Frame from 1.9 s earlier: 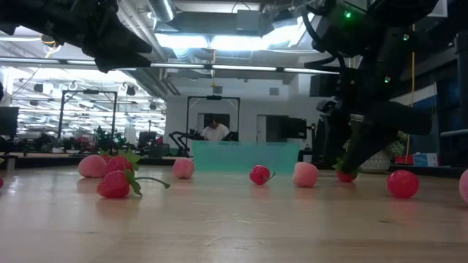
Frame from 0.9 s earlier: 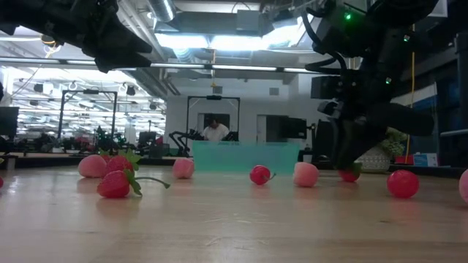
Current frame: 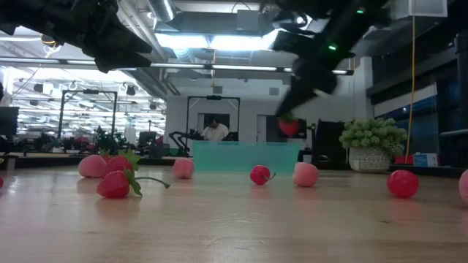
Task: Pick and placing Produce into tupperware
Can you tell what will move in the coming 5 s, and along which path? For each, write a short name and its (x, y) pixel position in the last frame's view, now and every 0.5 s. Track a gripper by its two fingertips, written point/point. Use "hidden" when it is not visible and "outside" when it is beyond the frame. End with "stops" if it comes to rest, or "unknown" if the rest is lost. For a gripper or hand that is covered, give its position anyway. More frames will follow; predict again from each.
red strawberry with green leaves: (288, 126) (246, 113) hidden hidden hidden hidden hidden hidden hidden hidden hidden
robot's right gripper: (274, 115)/(274, 115) (238, 103)/(238, 103) (232, 133)/(232, 133) (232, 146)/(232, 146) (237, 148)/(237, 148) (238, 152)/(238, 152) (232, 150)/(238, 152) (223, 131)/(232, 136) (235, 110)/(242, 115) (256, 84)/(260, 86) (263, 51)/(266, 55)

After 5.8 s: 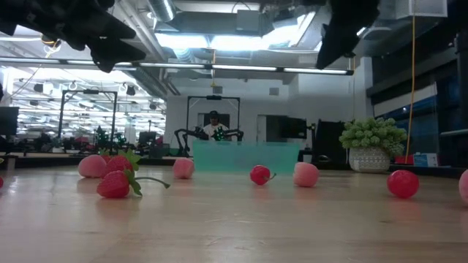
red strawberry: (105, 161) (105, 161) (105, 161) (105, 161) (105, 161) hidden hidden hidden (170, 97) (180, 89) (198, 100)
robot's left gripper: (145, 56)/(135, 37) (144, 58)/(135, 39) (117, 103)/(116, 93) (94, 144)/(102, 140) (97, 159)/(109, 158) (93, 171)/(105, 172) (96, 171)/(106, 173) (102, 169)/(108, 169) (164, 110)/(169, 107) (179, 94)/(183, 89) (199, 90)/(204, 85)
robot's right gripper: (321, 62)/(319, 70) (295, 50)/(292, 62) (298, 47)/(293, 61) (278, 19)/(274, 34) (277, 19)/(274, 33) (277, 19)/(273, 33) (277, 19)/(273, 33) (278, 20)/(274, 34) (278, 21)/(274, 34) (270, 13)/(266, 26) (263, 23)/(261, 34)

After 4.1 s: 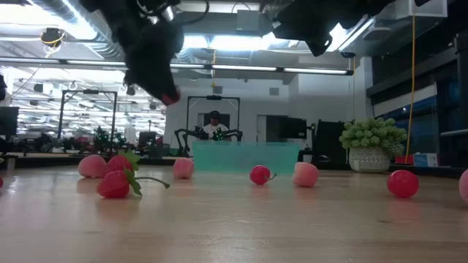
red strawberry: (170, 97) (183, 87) (201, 103) (216, 116) hidden hidden hidden hidden hidden hidden hidden
robot's left gripper: (169, 103)/(174, 99) (182, 93)/(187, 88) (204, 92)/(210, 87) (219, 128)/(225, 125) (216, 150)/(222, 148) (217, 156)/(223, 155) (214, 157)/(224, 155) (203, 116)/(210, 112) (157, 90)/(158, 85) (107, 89)/(101, 75) (45, 102)/(22, 81)
robot's right gripper: (278, 21)/(274, 34) (268, 15)/(265, 27) (260, 22)/(259, 34) (259, 24)/(258, 35) (259, 24)/(258, 35) (260, 25)/(259, 36) (260, 25)/(259, 37) (259, 24)/(259, 36) (255, 11)/(254, 24) stops

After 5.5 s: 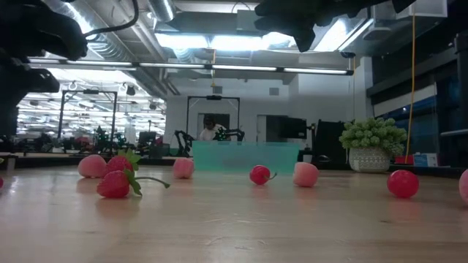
small red fruit: hidden hidden hidden hidden hidden hidden hidden (198, 88) (222, 104) hidden hidden
robot's left gripper: outside outside outside outside outside outside (96, 102)/(82, 95) (211, 89)/(213, 86) (222, 109)/(225, 107) (227, 101)/(229, 96) (218, 147)/(221, 146)
robot's right gripper: (255, 13)/(254, 25) (255, 13)/(254, 25) (255, 13)/(254, 25) (255, 13)/(255, 26) (255, 13)/(255, 26) (256, 16)/(256, 28) (255, 13)/(254, 25) outside outside outside outside

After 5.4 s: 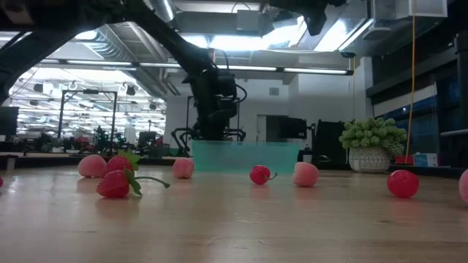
robot's left gripper: (217, 151)/(220, 150) (212, 156)/(216, 156) (212, 149)/(217, 149) (198, 97)/(201, 93) (174, 42)/(172, 32) (159, 4)/outside (88, 52)/(67, 35) (94, 100)/(74, 92) (122, 121)/(98, 116) (106, 148)/(81, 148) (106, 163)/(81, 166)
robot's right gripper: outside/(268, 2) outside/(268, 2) outside/(268, 2) outside/(269, 3) outside/(271, 10) outside/(269, 9) outside/(270, 13) outside/(270, 13) outside/(271, 16) stops

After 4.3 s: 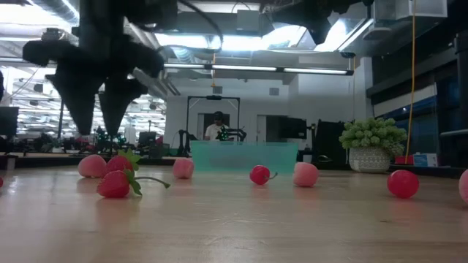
pink peach: (92, 167) (92, 167) (92, 167) (94, 162) (97, 154) (125, 132) (185, 98) (223, 105) (252, 129) hidden hidden
robot's left gripper: (111, 135)/(86, 134) (104, 159)/(78, 161) (103, 170)/(79, 173) (105, 170)/(84, 173) (100, 170)/(91, 172) (133, 128)/(125, 127) (190, 97)/(187, 96) (230, 111)/(230, 109) (255, 129)/(257, 127) (250, 145)/(251, 143) (245, 150)/(246, 149)
robot's right gripper: outside/(272, 18) outside/(272, 19) outside/(272, 19) outside/(272, 19) (275, 0)/(273, 22) outside/(272, 19) outside/(267, 1) outside outside outside outside

